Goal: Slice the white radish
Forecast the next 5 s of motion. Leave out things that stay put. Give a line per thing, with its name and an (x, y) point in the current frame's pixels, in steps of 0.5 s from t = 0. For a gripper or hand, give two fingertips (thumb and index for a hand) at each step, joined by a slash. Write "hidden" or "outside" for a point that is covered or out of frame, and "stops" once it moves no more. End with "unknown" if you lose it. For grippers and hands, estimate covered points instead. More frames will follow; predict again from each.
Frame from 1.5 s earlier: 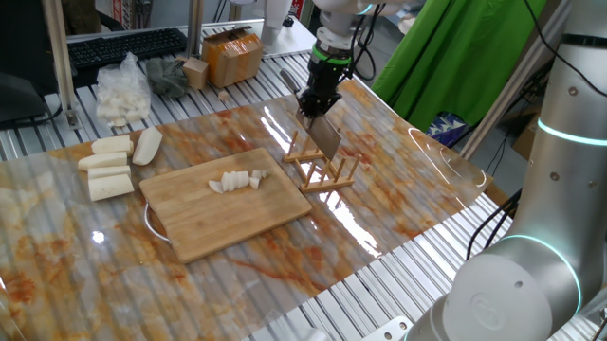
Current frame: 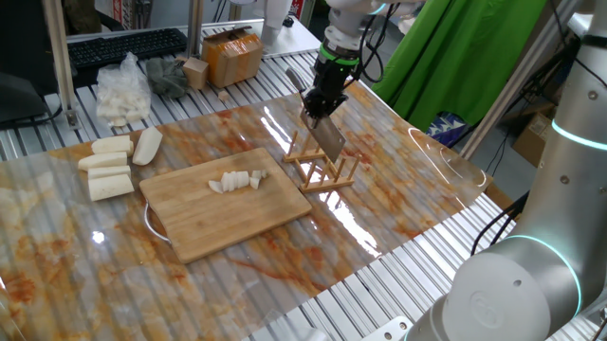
steel cleaver: (320, 122) (319, 132) (318, 143) (315, 151) (312, 158) stops
gripper: (312, 126)/(313, 126) (311, 133)/(312, 133) (310, 143)/(310, 143) (307, 151)/(308, 151) (306, 159)/(306, 159) (304, 162)/(305, 162) (303, 161)/(305, 161) (299, 156)/(312, 155) (302, 142)/(320, 140) (302, 138)/(314, 137) (290, 143)/(290, 143)

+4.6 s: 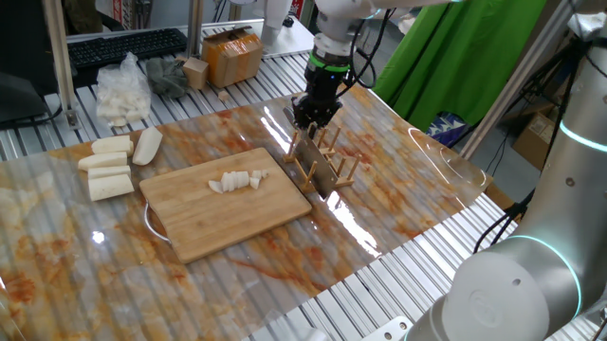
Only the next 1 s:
human hand: outside (131, 14)/(142, 14) (141, 19)/(154, 20)
gripper: (301, 138)/(310, 137) (287, 145)/(287, 145) (279, 148)/(279, 148)

